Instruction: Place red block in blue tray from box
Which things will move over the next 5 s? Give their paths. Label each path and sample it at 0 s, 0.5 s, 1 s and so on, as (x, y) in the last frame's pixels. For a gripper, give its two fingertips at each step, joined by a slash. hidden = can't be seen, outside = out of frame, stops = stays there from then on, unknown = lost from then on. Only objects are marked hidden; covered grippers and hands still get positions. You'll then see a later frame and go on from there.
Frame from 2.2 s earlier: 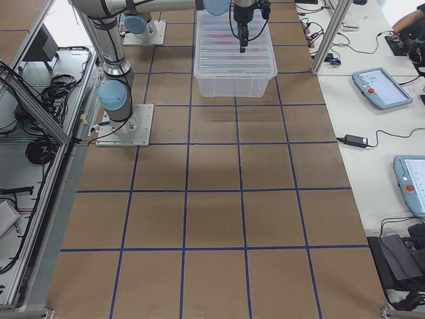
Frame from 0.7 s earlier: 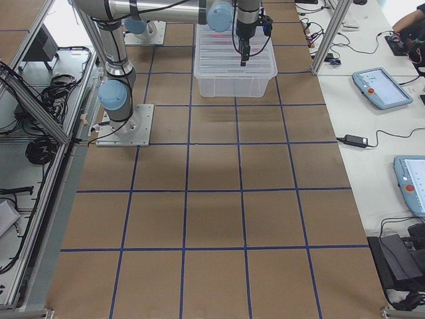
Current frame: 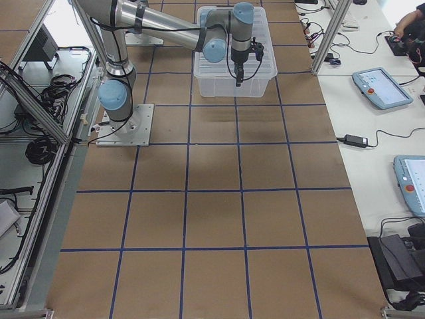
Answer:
clear plastic box lid: (234, 40) (235, 43) (236, 47) (236, 50) (236, 53) (236, 57) (236, 60) (235, 62) stops
robot's right gripper: (235, 75)/(237, 87) (236, 77)/(237, 90) (237, 84)/(238, 97) (238, 89)/(238, 102) (239, 92)/(239, 105) (239, 96)/(238, 109) (238, 99)/(237, 112) (237, 101)/(236, 115) (236, 104)/(235, 118) (236, 102)/(235, 116) (239, 65)/(239, 79)

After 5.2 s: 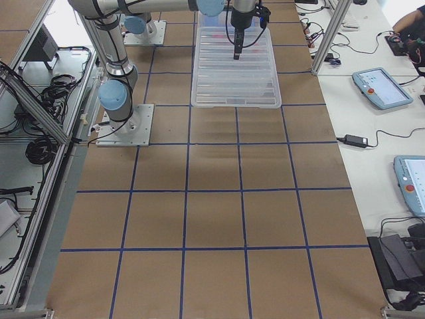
robot's left gripper: outside/(228, 1) (230, 10)/(231, 18) (231, 17)/(231, 25) (231, 19)/(231, 28) (230, 23)/(232, 32) (228, 28)/(231, 36) (225, 31)/(229, 40) (225, 37)/(230, 44) (225, 39)/(229, 45) (227, 39)/(229, 42) (233, 26)/(235, 29)
robot's right gripper: (237, 44)/(236, 57) (233, 31)/(230, 43) (235, 32)/(233, 45) stops

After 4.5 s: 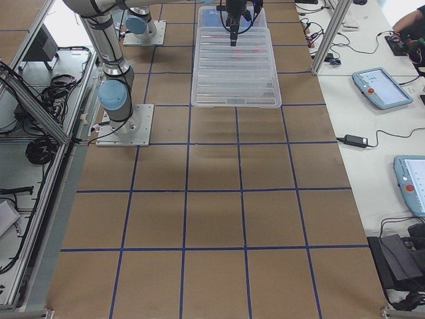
robot's left gripper: (228, 38)/(230, 41) (234, 26)/(236, 28) (237, 9)/(239, 11) outside outside (230, 12)/(230, 14) (230, 10)/(229, 15) outside outside outside outside
robot's right gripper: (235, 32)/(233, 45) (234, 32)/(233, 45) (235, 32)/(234, 45) (235, 32)/(234, 45) (235, 32)/(234, 45) (235, 32)/(234, 45) (235, 32)/(234, 45) (236, 36)/(235, 49) (238, 52)/(237, 67) (234, 76)/(236, 92) (224, 106)/(225, 123)

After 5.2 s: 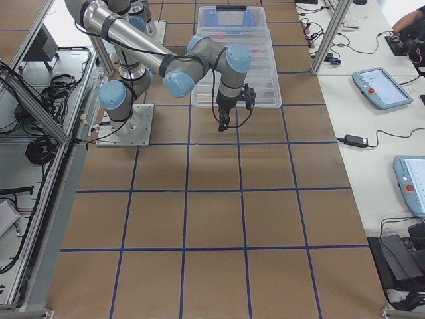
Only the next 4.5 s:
clear plastic box lid: (235, 64) (235, 64) (235, 61) (235, 55) (235, 48) (234, 45) (234, 43) stops
robot's right gripper: (221, 113)/(221, 130) (222, 112)/(222, 129) (224, 112)/(224, 128) (226, 103)/(226, 119) (227, 92)/(227, 106) (226, 84)/(227, 97) (225, 81)/(228, 94) (234, 67)/(237, 80) (230, 37)/(232, 51) (227, 33)/(229, 46)

